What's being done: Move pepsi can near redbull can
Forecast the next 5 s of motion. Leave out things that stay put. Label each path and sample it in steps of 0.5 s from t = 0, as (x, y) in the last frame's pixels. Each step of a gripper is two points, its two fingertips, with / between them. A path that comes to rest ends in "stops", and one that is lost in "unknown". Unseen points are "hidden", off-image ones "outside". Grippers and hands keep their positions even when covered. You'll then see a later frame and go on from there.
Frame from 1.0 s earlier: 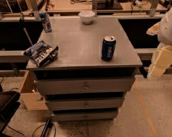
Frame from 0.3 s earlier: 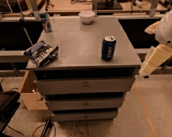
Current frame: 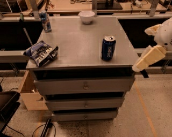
blue pepsi can: (108, 48) (108, 48) (108, 48) (108, 48) (108, 48) (108, 48) (108, 48) (108, 48) (109, 47) (108, 47) (103, 38)
robot gripper: (135, 69)/(146, 31) (126, 62)/(143, 31) (120, 53)/(141, 26) (114, 52)/(137, 28) (108, 51)/(131, 32) (105, 51)/(128, 34) (103, 51)/(126, 35) (102, 48)/(119, 36) (103, 45)/(113, 38) (103, 45)/(112, 38) (98, 35)/(107, 29)

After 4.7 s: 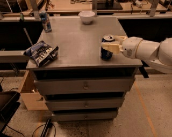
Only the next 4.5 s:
blue pepsi can: (107, 47) (101, 34) (94, 20) (82, 9) (74, 7) (67, 10) (63, 13) (60, 18) (58, 21) (56, 24)
robot gripper: (102, 45)/(112, 38) (96, 30)/(104, 25) (89, 14)/(96, 11) (76, 3)/(84, 1) (68, 1)/(76, 0) (62, 5)/(69, 3) (57, 9)/(64, 6) (54, 14)/(61, 11) (51, 18)/(59, 14) (50, 20)/(58, 16)

